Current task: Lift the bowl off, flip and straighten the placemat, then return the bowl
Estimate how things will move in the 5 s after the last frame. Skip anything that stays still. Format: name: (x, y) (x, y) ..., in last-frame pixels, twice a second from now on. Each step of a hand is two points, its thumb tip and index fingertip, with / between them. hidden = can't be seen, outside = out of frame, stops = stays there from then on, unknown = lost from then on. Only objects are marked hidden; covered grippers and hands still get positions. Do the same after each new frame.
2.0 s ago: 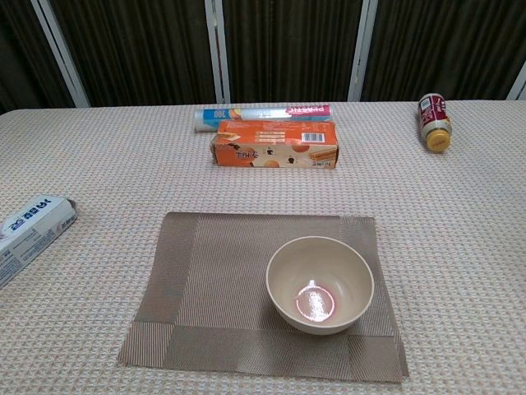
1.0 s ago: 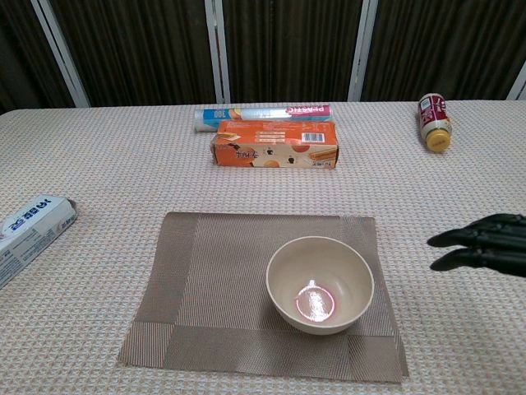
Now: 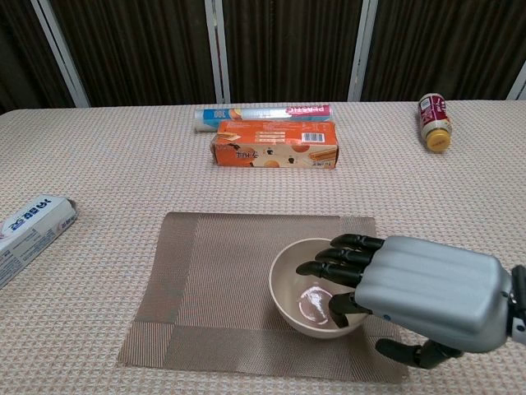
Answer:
beige bowl: (322, 288) (311, 278) (430, 151) (484, 148) (495, 167) (496, 173) stops
left robot hand: outside outside outside outside outside (49, 294)/(76, 244) (84, 336)/(113, 296) (108, 360)/(139, 325) (125, 363)/(152, 334) (131, 353)/(154, 334) (136, 342)/(153, 326)
right robot hand: (379, 346)/(342, 324) (359, 283)/(341, 265) (464, 146)/(455, 128) (513, 144)/(507, 128) outside outside outside outside outside outside outside

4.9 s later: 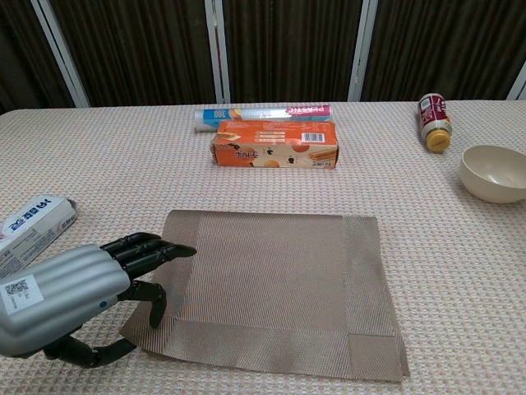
brown placemat: (269, 291) (271, 291) (275, 290) (274, 277) (270, 230) (250, 233) (245, 236) stops
left robot hand: (134, 343)/(154, 325) (144, 337)/(148, 328) (172, 316)/(173, 308) (206, 198)/(203, 189) (171, 113)/(167, 100) (112, 112)/(86, 77) outside outside outside outside outside
right robot hand: outside outside outside outside outside outside (524, 226)/(469, 156) (439, 282)/(379, 223) (402, 296)/(348, 252) (387, 290)/(341, 252) (373, 277)/(350, 259)

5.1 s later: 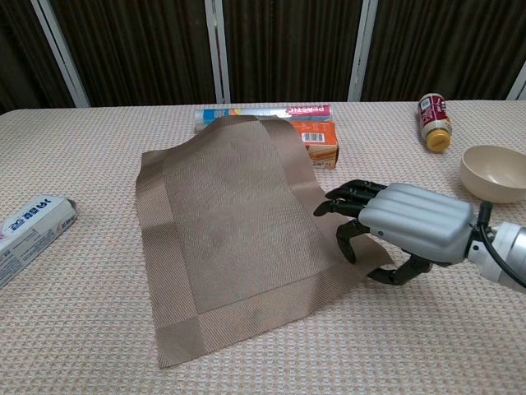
brown placemat: (245, 236) (248, 242) (356, 244) (363, 219) stops
left robot hand: outside outside outside outside outside (105, 215)/(139, 151) (184, 245)/(211, 199) (200, 254)/(225, 211) (209, 249)/(230, 215) (215, 238)/(232, 221) (220, 230)/(228, 226)
right robot hand: (370, 275)/(353, 261) (372, 278)/(365, 272) (492, 207)/(484, 202) (485, 143)/(458, 136) (519, 120)/(478, 69) outside outside outside outside outside outside

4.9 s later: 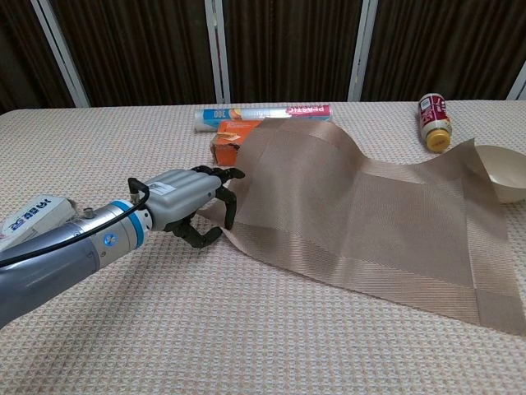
brown placemat: (366, 221) (366, 222) (360, 239) (328, 274) (288, 289) (281, 295) (273, 298) stops
left robot hand: (219, 231)/(228, 227) (224, 227)/(230, 223) (223, 253)/(232, 247) (177, 316)/(189, 315) (114, 318)/(124, 321) (103, 347)/(113, 349) (57, 375)/(148, 281) outside outside outside outside
right robot hand: outside outside outside outside outside outside outside outside outside (520, 208)/(493, 162) (500, 199)/(495, 179)

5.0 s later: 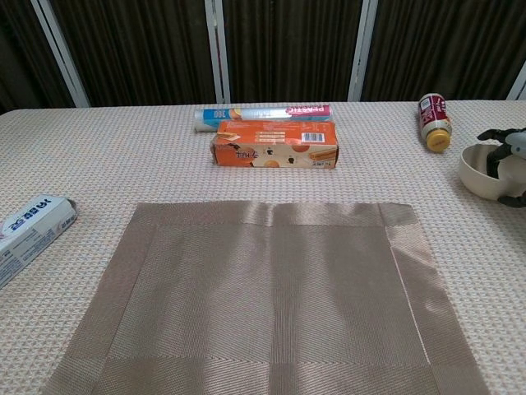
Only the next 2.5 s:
beige bowl: (495, 172) (478, 142) (384, 178) (282, 235) (268, 260) (270, 262)
right robot hand: (500, 199)/(495, 179) (486, 171)/(483, 147) (411, 213)/(403, 193) (321, 266)/(311, 252) (319, 294)/(238, 230) (416, 239)/(328, 139)

